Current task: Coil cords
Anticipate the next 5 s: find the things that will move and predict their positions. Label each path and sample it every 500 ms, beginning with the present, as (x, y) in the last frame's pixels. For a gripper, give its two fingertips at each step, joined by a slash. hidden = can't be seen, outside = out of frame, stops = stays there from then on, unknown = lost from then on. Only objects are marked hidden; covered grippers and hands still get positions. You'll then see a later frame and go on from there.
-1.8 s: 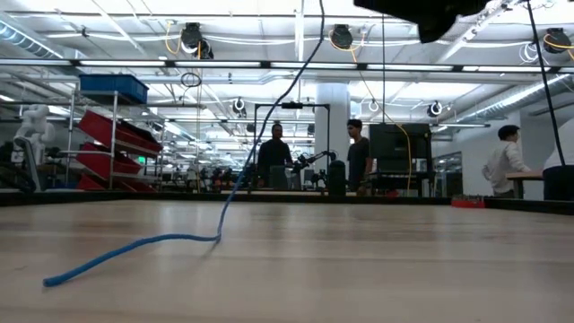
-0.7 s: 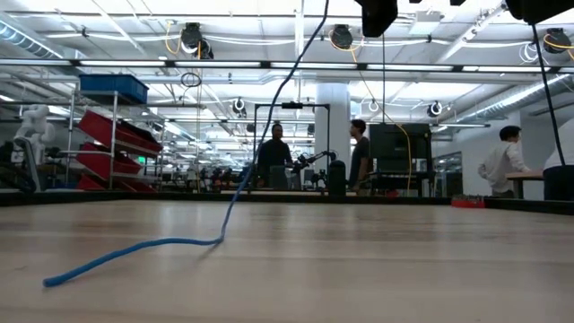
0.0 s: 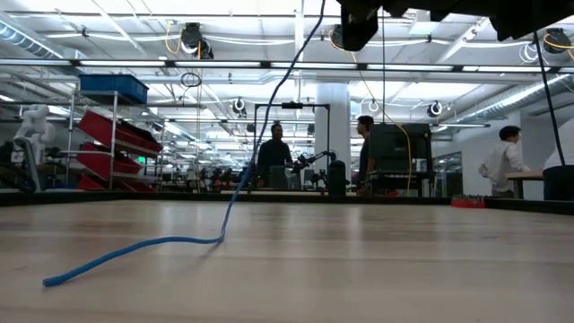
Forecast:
blue cord: (229, 208) (233, 221) (327, 225) (422, 230) (468, 239) (382, 196) (355, 188) (349, 198) (342, 211) (414, 207) (413, 190)
right gripper: outside (318, 50)/(317, 41) (429, 74)/(428, 67) (540, 98)/(539, 92) outside outside outside outside outside outside (357, 5)/(353, 0)

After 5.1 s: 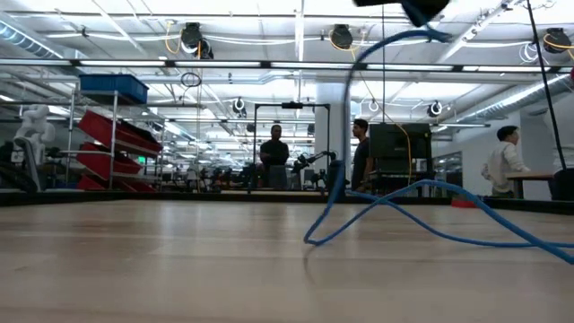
blue cord: (413, 187) (348, 206) (334, 209) (328, 214) (328, 213) (305, 229) (354, 220) (404, 211) (409, 200) (398, 203) (389, 202)

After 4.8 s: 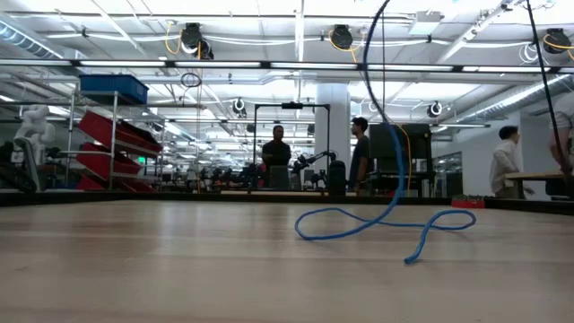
blue cord: (392, 205) (385, 198) (378, 192) (369, 186) (351, 179) (348, 196) (344, 205) (344, 206) (347, 210) (342, 213) (352, 201)

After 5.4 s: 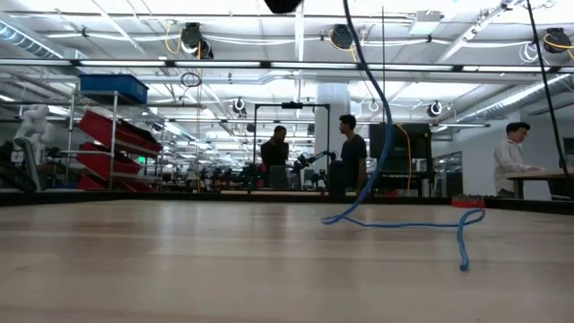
blue cord: (371, 184) (368, 178) (457, 222) (397, 216) (337, 211) (343, 205) (327, 194) (327, 194) (327, 192) (324, 191) (378, 154)

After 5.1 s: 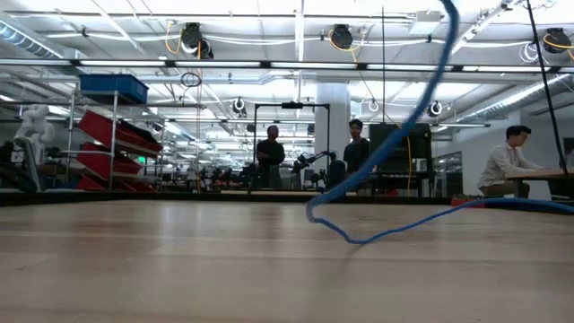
blue cord: (391, 145) (418, 187) (448, 219) (466, 204) (466, 185) (466, 184) (463, 186) (466, 198) (466, 186) (465, 167) (471, 185)
right gripper: outside outside outside outside outside outside (377, 25)/(366, 16) (365, 42)/(354, 30) outside outside outside

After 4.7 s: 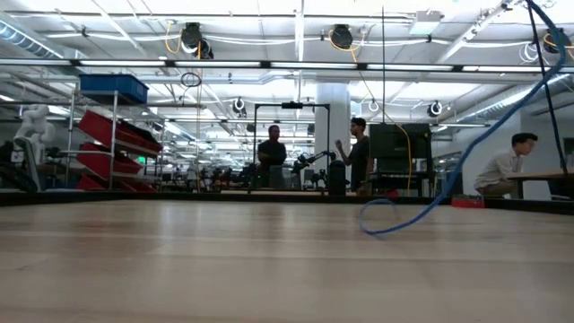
blue cord: (465, 160) (465, 194) (421, 198) (401, 197) (397, 199) (382, 198) (354, 186) (343, 196) (338, 210) (332, 225) (343, 228)

